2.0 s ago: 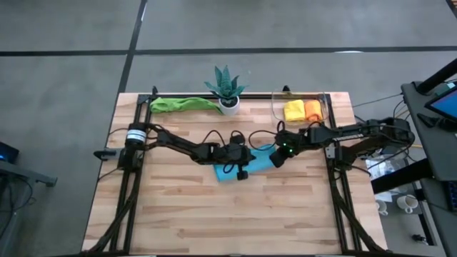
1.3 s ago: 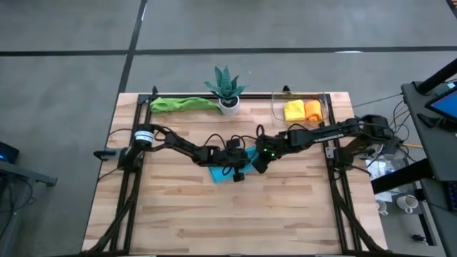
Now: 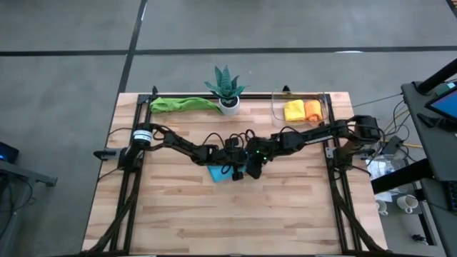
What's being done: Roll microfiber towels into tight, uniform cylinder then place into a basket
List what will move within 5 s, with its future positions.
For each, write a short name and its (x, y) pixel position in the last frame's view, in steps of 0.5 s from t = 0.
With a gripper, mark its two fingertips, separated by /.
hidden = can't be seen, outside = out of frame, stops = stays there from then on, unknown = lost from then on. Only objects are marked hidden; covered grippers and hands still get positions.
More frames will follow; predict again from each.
robot's left gripper: (249, 159)/(249, 159) (249, 159)/(249, 159) (249, 159)/(249, 159) (249, 159)/(249, 159) (249, 159)/(249, 159) (249, 159)/(249, 159) (249, 159)/(249, 159) (248, 157)/(248, 157) (237, 156)/(237, 156) (233, 151)/(233, 151) (234, 150)/(234, 150)
robot's right gripper: (247, 167)/(250, 161) (255, 161)/(257, 156) (268, 149)/(273, 145) (272, 146)/(278, 143) (265, 154)/(270, 150) (267, 151)/(267, 151) (259, 156)/(259, 156) (253, 157)/(253, 157) (248, 151)/(248, 151) (244, 156)/(244, 156) (241, 158)/(242, 157)

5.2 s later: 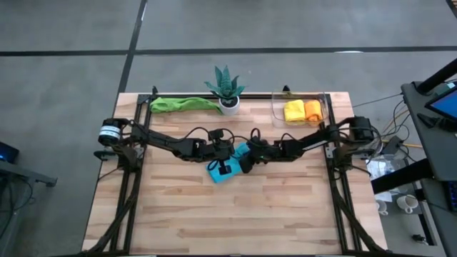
robot's left gripper: (234, 150)/(234, 150) (240, 150)/(240, 150) (240, 162)/(240, 162) (243, 162)/(243, 162) (242, 157)/(242, 157) (240, 154)/(240, 154) (239, 154)/(239, 154) (234, 144)/(234, 144) (246, 154)/(246, 154) (243, 151)/(243, 151) (239, 149)/(239, 149)
robot's right gripper: (239, 158)/(242, 155) (248, 147)/(253, 142) (265, 148)/(265, 148) (266, 144)/(266, 144) (265, 145)/(265, 145) (255, 154)/(255, 154) (247, 160)/(247, 160) stops

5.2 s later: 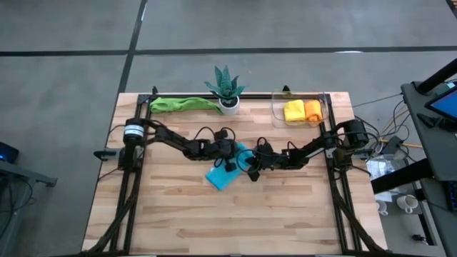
blue microfiber towel: (229, 166) (229, 166) (230, 167) (230, 169) (231, 169) (232, 163) (233, 157) (232, 155) (228, 153) (221, 158) (218, 166)
robot's left gripper: (237, 148)/(237, 148) (231, 139)/(231, 139) (248, 147)/(248, 147) (245, 147)/(245, 147) (235, 137)/(235, 137) (241, 146)/(241, 146) (237, 158)/(237, 158) (229, 154)/(229, 154) (226, 156)/(226, 156) (217, 167)/(217, 167) (219, 166)/(219, 166)
robot's right gripper: (246, 163)/(246, 163) (247, 164)/(247, 164) (246, 164)/(246, 164) (246, 164)/(246, 164) (246, 164)/(246, 163) (247, 159)/(247, 159) (249, 151)/(249, 151) (247, 151)/(247, 151) (252, 147)/(252, 146) (249, 154)/(253, 149) (245, 168)/(249, 164)

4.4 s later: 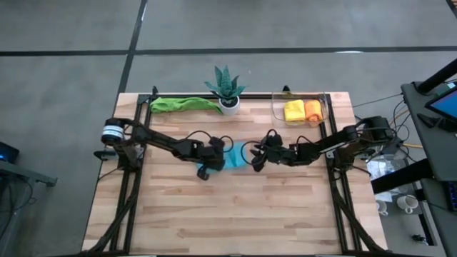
blue microfiber towel: (222, 156) (218, 166) (218, 166) (219, 166) (220, 166) (219, 166) (219, 166) (230, 163) (240, 160) (243, 161) (243, 162)
robot's left gripper: (216, 164)/(216, 164) (219, 168)/(219, 168) (226, 163)/(226, 163) (233, 170)/(233, 170) (234, 170)/(234, 170) (234, 168)/(234, 168) (234, 167)/(234, 167) (241, 164)/(241, 164) (247, 166)/(247, 166) (254, 172)/(254, 172) (256, 166)/(256, 166)
robot's right gripper: (250, 150)/(254, 146) (247, 166)/(251, 162) (241, 168)/(246, 165) (241, 169)/(245, 165) (239, 167)/(244, 165) (238, 168)/(244, 165) (240, 166)/(241, 165) (250, 163)/(250, 163) (268, 158)/(268, 158) (268, 156)/(268, 156) (266, 155)/(266, 155)

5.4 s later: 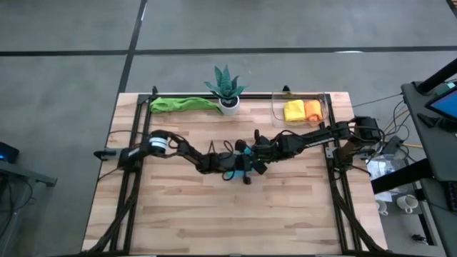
blue microfiber towel: (243, 163) (243, 163) (242, 163) (245, 161) (247, 160) (244, 162) (241, 165) (236, 166) (231, 168) (228, 170) (227, 171)
robot's left gripper: (262, 160)/(262, 160) (265, 160)/(265, 160) (261, 173)/(261, 173) (243, 163)/(243, 163) (243, 162)/(243, 162) (241, 163)/(241, 163) (241, 160)/(241, 160) (236, 154)/(236, 154) (232, 149)/(232, 149) (215, 163)/(215, 163) (210, 185)/(210, 185)
robot's right gripper: (264, 155)/(264, 154) (264, 155)/(264, 155) (263, 156)/(264, 156) (274, 150)/(274, 150) (279, 149)/(279, 149) (273, 150)/(274, 150) (262, 150)/(264, 146) (256, 155)/(258, 151) (245, 161)/(248, 157) stops

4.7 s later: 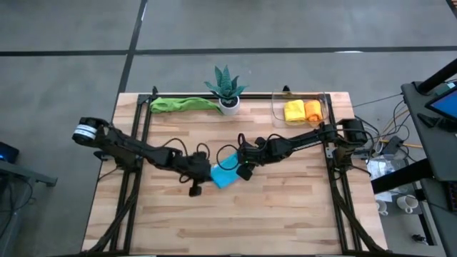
robot's left gripper: (213, 179)/(213, 179) (213, 185)/(213, 185) (217, 179)/(217, 179) (216, 179)/(216, 179) (213, 180)/(213, 180) (212, 173)/(212, 173) (229, 155)/(229, 155) (234, 159)/(234, 159) (229, 153)/(229, 153) (230, 146)/(230, 146) (230, 144)/(230, 144)
robot's right gripper: (243, 162)/(246, 158) (243, 162)/(245, 158) (239, 164)/(241, 160) (234, 169)/(237, 165) (231, 172)/(234, 168) (226, 173)/(228, 169) (227, 173)/(229, 170) (226, 174)/(228, 170) (226, 174)/(228, 170) (228, 172)/(229, 168) (227, 170)/(229, 166)

